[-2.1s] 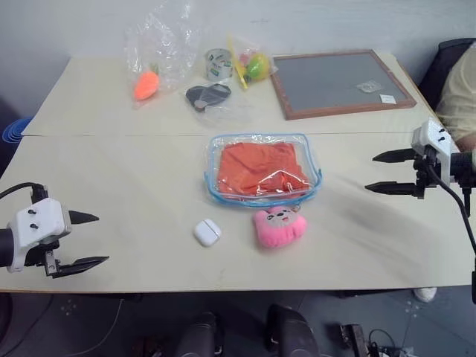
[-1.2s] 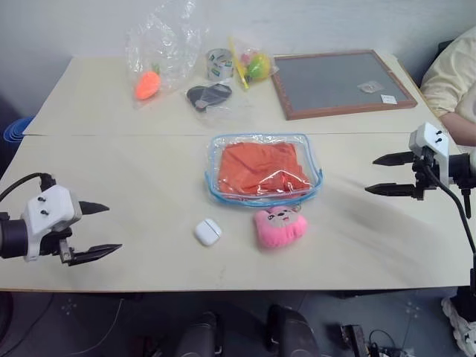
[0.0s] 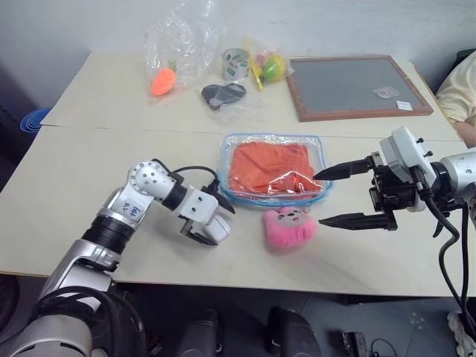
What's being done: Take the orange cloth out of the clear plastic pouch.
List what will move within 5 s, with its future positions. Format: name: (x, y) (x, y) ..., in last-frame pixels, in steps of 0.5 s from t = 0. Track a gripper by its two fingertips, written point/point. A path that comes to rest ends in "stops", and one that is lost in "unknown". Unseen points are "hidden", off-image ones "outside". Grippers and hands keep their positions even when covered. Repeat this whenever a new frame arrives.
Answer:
white earbuds case: (216, 229) (216, 222) (218, 222) (218, 222) (213, 220) (168, 212) (66, 210) hidden hidden (55, 211) (56, 210)
left gripper: (235, 213)/(217, 245) (226, 231)/(222, 237) (213, 208)/(211, 231) (221, 207)/(221, 231) (220, 212)/(225, 230) (176, 204)/(182, 219) (90, 198)/(96, 208) (144, 183)/(149, 205) (198, 167)/(202, 202) (229, 179)/(229, 201) (233, 196)/(232, 199)
right gripper: (313, 177)/(318, 221) (311, 178)/(317, 222) (302, 172)/(309, 213) (301, 172)/(307, 213) (300, 171)/(306, 213) (296, 165)/(302, 208) (284, 160)/(289, 202) (297, 163)/(299, 202) (310, 165)/(310, 203) (326, 165)/(321, 201) (331, 165)/(324, 201)

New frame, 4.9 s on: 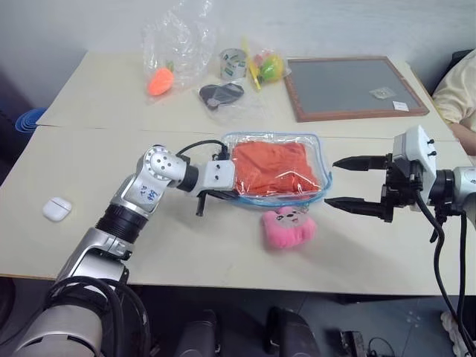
pink plush toy: (289, 228) (283, 238) (284, 240) (284, 240) (271, 253) (240, 245) (235, 244) (237, 246) (238, 247) (157, 228) (157, 234)
clear plastic pouch with blue trim: (274, 169) (244, 184) (237, 188) (236, 187) (233, 187) (225, 184) (224, 182) (225, 181) (226, 180) (237, 184) (237, 187)
orange cloth: (273, 170) (242, 183) (236, 187) (235, 186) (232, 186) (224, 182) (223, 181) (224, 180) (225, 180) (234, 183) (235, 187)
left gripper: (239, 193)/(239, 196) (205, 208)/(205, 211) (192, 199)/(193, 219) (185, 181)/(188, 222) (189, 175)/(197, 222) (200, 190)/(207, 238) (214, 208)/(219, 247) (228, 225)/(232, 248) (238, 238)/(241, 248) (155, 219)/(160, 225) (149, 221)/(160, 233)
right gripper: (332, 164)/(324, 200) (326, 166)/(321, 203) (314, 194)/(316, 231) (303, 214)/(307, 251) (281, 237)/(278, 253) (245, 228)/(237, 241) (247, 219)/(243, 233) (261, 209)/(261, 218) (272, 202)/(274, 207) (286, 199)/(289, 204) (289, 195)/(292, 213)

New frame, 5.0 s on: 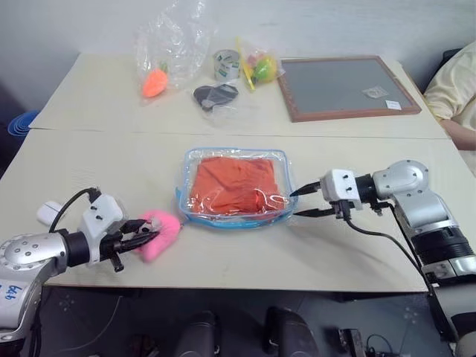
pink plush toy: (157, 234) (158, 232) (159, 232) (161, 232) (184, 226) (190, 225) (191, 225) (191, 225) (192, 225) (201, 223) (203, 221)
clear plastic pouch with blue trim: (237, 187) (240, 187) (242, 187) (245, 187) (253, 180) (255, 180) (253, 180) (251, 179) (249, 178) (254, 180) (251, 173)
orange cloth: (235, 187) (238, 187) (241, 186) (243, 185) (253, 181) (254, 183) (252, 182) (250, 180) (248, 179) (255, 180) (294, 190)
left gripper: (149, 221)/(160, 233) (138, 165)/(157, 203) (176, 187)/(186, 208) (215, 209)/(215, 213) (236, 190)/(236, 193) (239, 190)/(239, 194) (240, 187)/(240, 191) (241, 184)/(242, 188) (242, 182)/(242, 186) (245, 175)/(246, 179) (240, 177)/(241, 180)
right gripper: (289, 195)/(292, 213) (313, 181)/(315, 217) (309, 190)/(310, 227) (304, 199)/(306, 237) (280, 224)/(279, 238) (266, 202)/(266, 210) (259, 189)/(259, 207) (251, 176)/(253, 199) (243, 166)/(249, 192) (249, 184)/(253, 191) (291, 192)/(295, 196)

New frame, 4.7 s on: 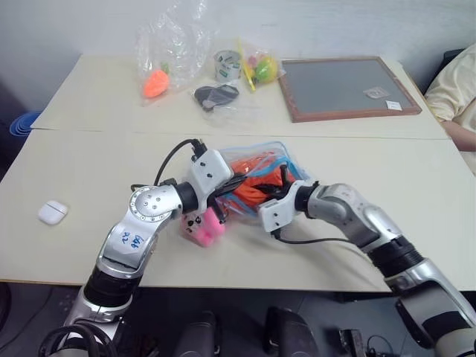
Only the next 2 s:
clear plastic pouch with blue trim: (254, 179) (249, 169) (251, 171) (258, 181) (262, 185)
orange cloth: (260, 181) (317, 196) (345, 195) (355, 184) (361, 180)
left gripper: (246, 174)/(247, 178) (236, 179)/(236, 182) (232, 183)/(234, 191) (233, 187)/(237, 203) (227, 181)/(238, 207)
right gripper: (252, 186)/(257, 190) (316, 195)/(321, 199) (347, 196)/(349, 205) (356, 189)/(351, 210) (362, 194)/(349, 223)

